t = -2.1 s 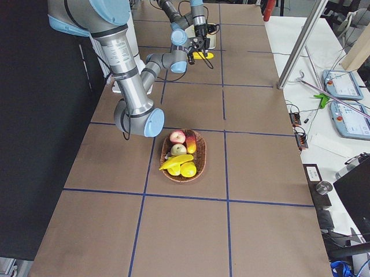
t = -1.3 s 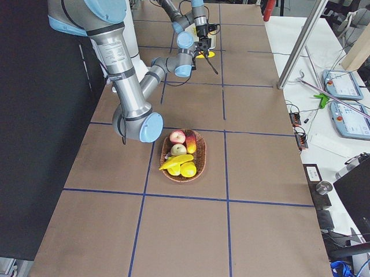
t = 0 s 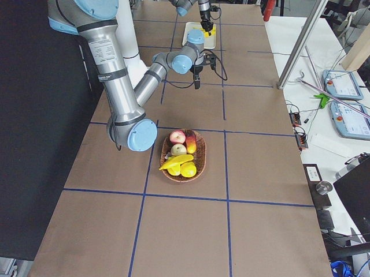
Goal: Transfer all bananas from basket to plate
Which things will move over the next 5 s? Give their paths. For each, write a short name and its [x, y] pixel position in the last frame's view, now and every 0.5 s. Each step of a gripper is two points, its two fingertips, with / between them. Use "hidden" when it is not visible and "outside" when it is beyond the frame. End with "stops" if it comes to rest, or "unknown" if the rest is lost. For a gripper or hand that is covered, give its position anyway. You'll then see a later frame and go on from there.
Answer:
robot's left gripper: [207, 36]/[209, 36] [206, 33]/[209, 34] [207, 33]/[209, 34] [206, 29]/[212, 32] [206, 28]/[212, 30] [205, 30]/[209, 30] [202, 30]/[206, 31] [198, 32]/[200, 35] [195, 31]/[196, 35] stops
robot's right gripper: [195, 76]/[197, 88] [194, 77]/[196, 89] [194, 77]/[196, 89] [194, 77]/[196, 89] [194, 78]/[195, 90] [191, 84]/[193, 96] [188, 98]/[192, 110] [188, 110]/[194, 123] [183, 125]/[191, 139] [179, 144]/[188, 159] [176, 152]/[183, 166]

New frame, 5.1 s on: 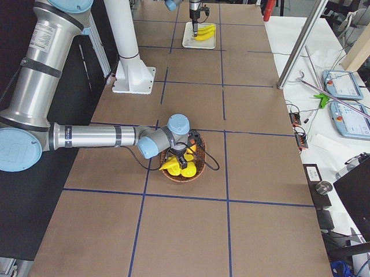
yellow banana: [176, 161] [176, 161] [185, 153] [194, 144] [203, 134] [207, 104] [207, 80] [203, 68] [198, 56] [196, 53] [194, 51]
robot's left gripper: [194, 32]/[195, 37] [194, 32]/[195, 37] [194, 32]/[195, 37] [195, 33]/[196, 37] [195, 36]/[196, 41] [195, 39]/[197, 43] [195, 40]/[198, 43] [195, 41]/[200, 40] [195, 44]/[202, 42] [195, 48]/[202, 47] [191, 51]/[198, 50]
robot's right gripper: [175, 153]/[181, 166] [169, 157]/[175, 168] [172, 159]/[175, 165] [180, 156]/[183, 162] [197, 135]/[200, 140] [203, 102]/[205, 108] [199, 78]/[200, 84] [195, 61]/[196, 67] [189, 54]/[190, 59] [183, 51]/[184, 57] [183, 49]/[184, 55]

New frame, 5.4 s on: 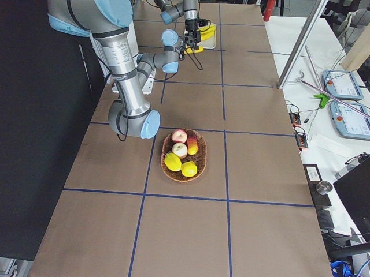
yellow banana: [193, 50] [193, 50] [193, 51] [195, 48] [197, 44] [200, 39] [202, 34] [203, 30] stops
robot's left gripper: [190, 51]/[197, 51] [191, 52]/[197, 52] [193, 53]/[195, 53] [195, 53]/[198, 52] [202, 46]/[205, 46] [203, 40]/[206, 40] [205, 38]/[208, 39] [207, 37]/[210, 38] [207, 25]/[214, 27] [205, 9]/[207, 14] outside/[201, 2]
robot's right gripper: [183, 49]/[184, 55] [183, 49]/[184, 55] [182, 44]/[184, 57] [184, 47]/[186, 61] [192, 60]/[192, 73] [191, 68]/[192, 81] [191, 81]/[193, 93] [191, 87]/[194, 99] [193, 92]/[196, 104] [196, 112]/[202, 125] [197, 139]/[206, 154]

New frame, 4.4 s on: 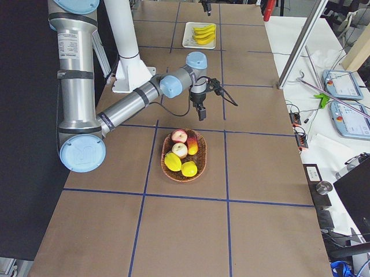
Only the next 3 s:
robot's left gripper: [205, 13]/[209, 17] outside/[203, 5] outside stops
robot's right gripper: [195, 106]/[201, 119] [197, 131]/[205, 146] [196, 157]/[206, 174] [188, 175]/[195, 195] [185, 176]/[191, 196] stops

